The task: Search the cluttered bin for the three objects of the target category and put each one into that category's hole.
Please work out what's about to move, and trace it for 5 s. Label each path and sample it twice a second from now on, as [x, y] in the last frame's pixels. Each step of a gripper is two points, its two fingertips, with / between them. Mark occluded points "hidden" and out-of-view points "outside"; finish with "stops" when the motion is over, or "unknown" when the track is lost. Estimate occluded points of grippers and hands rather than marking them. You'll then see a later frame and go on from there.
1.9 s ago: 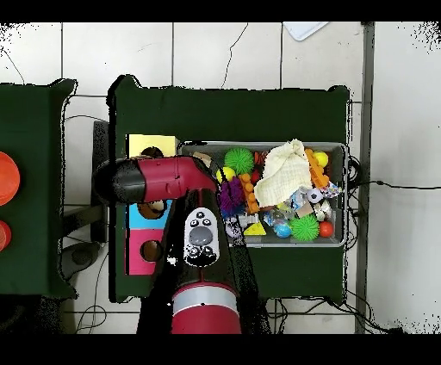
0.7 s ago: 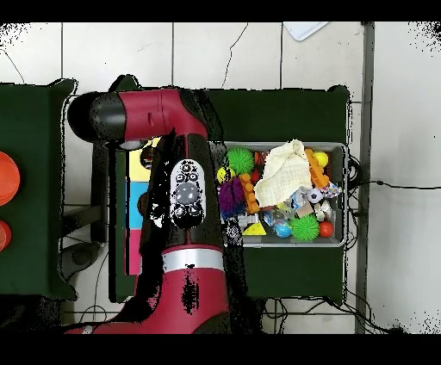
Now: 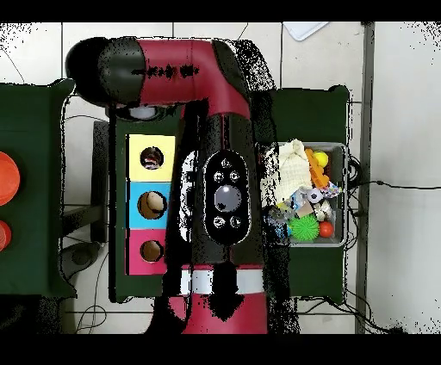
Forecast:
gripper: [165, 94]/[165, 94] [229, 75]/[229, 75] [277, 88]/[277, 88] [277, 98]/[277, 98] [270, 102]/[270, 102] [282, 98]/[282, 98] [297, 98]/[297, 98] [319, 77]/[319, 77] [331, 83]/[349, 75] [337, 93]/[354, 85] [328, 98]/[343, 91]

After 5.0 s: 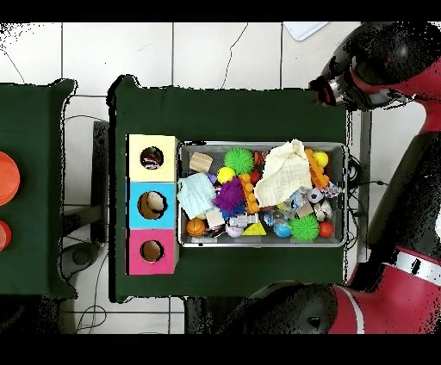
gripper: [328, 97]/[344, 90] [321, 101]/[335, 94] [318, 103]/[333, 96] [320, 105]/[334, 98] [325, 113]/[338, 106] [331, 125]/[345, 118] [332, 132]/[346, 126] [327, 138]/[340, 131] [324, 142]/[337, 135] [326, 148]/[339, 140] [330, 152]/[342, 144]

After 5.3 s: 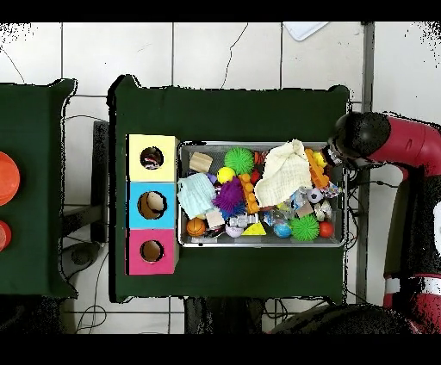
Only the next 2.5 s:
gripper: [333, 157]/[345, 149] [334, 164]/[345, 156] [320, 176]/[331, 168] [312, 181]/[322, 174] [316, 183]/[327, 175] [316, 183]/[327, 175]

